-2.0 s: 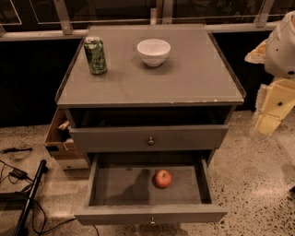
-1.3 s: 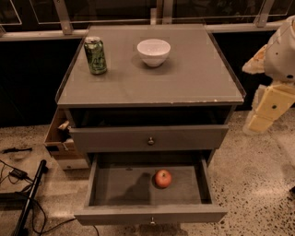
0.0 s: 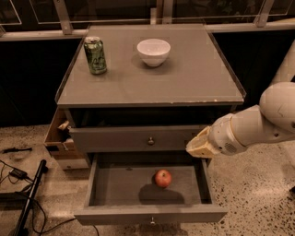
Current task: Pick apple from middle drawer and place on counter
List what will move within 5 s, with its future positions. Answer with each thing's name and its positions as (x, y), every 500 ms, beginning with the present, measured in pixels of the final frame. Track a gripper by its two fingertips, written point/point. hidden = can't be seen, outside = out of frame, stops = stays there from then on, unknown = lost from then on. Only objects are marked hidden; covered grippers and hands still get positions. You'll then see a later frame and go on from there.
robot gripper: (186, 147)/(188, 152) (186, 152)/(188, 156) (180, 167)/(181, 171) (175, 179)/(176, 182) (172, 185)/(173, 189) (174, 185)/(175, 188) (176, 184)/(177, 188) (177, 180)/(174, 191) (183, 167)/(169, 201) (177, 169)/(165, 196) (173, 168)/(162, 194)

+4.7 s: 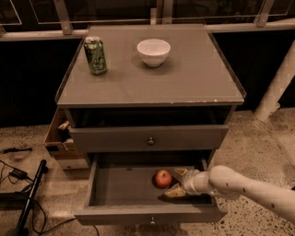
red apple: (163, 178) (163, 178) (163, 178) (162, 178) (162, 179) (163, 180) (167, 180) (168, 169) (169, 166) (176, 129) (179, 110)
robot gripper: (175, 170)/(165, 194) (171, 168)/(161, 194) (167, 167)/(157, 192) (164, 167)/(155, 190) (163, 169)/(155, 188) (163, 169)/(157, 189) (165, 168)/(162, 191) (163, 158)/(164, 183) (164, 154)/(165, 181) (170, 115)/(169, 146) (174, 95)/(172, 127)

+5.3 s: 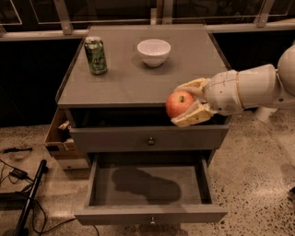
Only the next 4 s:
red apple: (180, 105) (175, 87) (169, 71) (165, 70) (165, 74) stops
robot gripper: (175, 90)/(172, 121) (170, 74)/(167, 102) (166, 59)/(160, 83) (164, 58)/(157, 80) (165, 63)/(156, 83) (166, 66)/(156, 84) stops

